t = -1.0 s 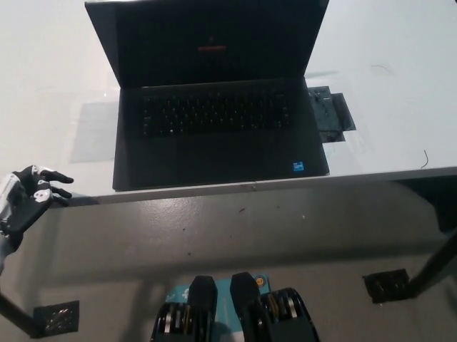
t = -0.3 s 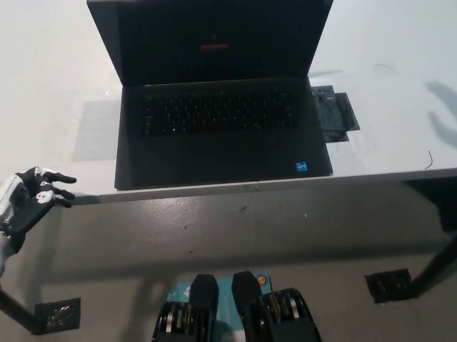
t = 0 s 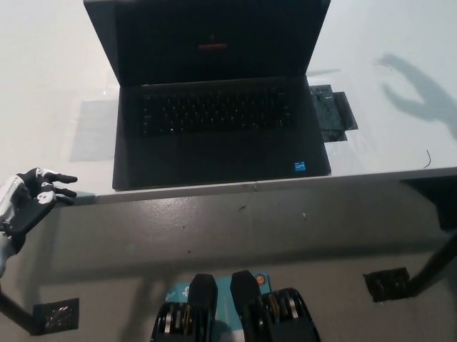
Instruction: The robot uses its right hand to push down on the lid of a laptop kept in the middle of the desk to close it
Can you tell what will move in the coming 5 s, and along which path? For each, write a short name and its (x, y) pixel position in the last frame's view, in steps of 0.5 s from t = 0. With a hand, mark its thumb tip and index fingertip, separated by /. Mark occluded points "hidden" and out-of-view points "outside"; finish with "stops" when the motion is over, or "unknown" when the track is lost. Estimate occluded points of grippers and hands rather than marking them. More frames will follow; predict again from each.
gray laptop: (215, 95) (215, 95) (215, 95) (215, 95) (218, 95) (217, 118) (216, 129) stops
left robot hand: (52, 187)/(77, 179) (51, 186)/(76, 184) (54, 180)/(79, 178) (56, 174)/(81, 172) (54, 169)/(79, 167) (53, 165)/(78, 163) (53, 162)/(78, 156) (52, 162)/(77, 160) (51, 164)/(76, 160) stops
right robot hand: outside outside outside outside (268, 4)/(268, 0) (278, 61)/(278, 26) (286, 133)/(281, 87) (292, 158)/(290, 120) (296, 155)/(293, 118) (404, 150)/(402, 95) outside

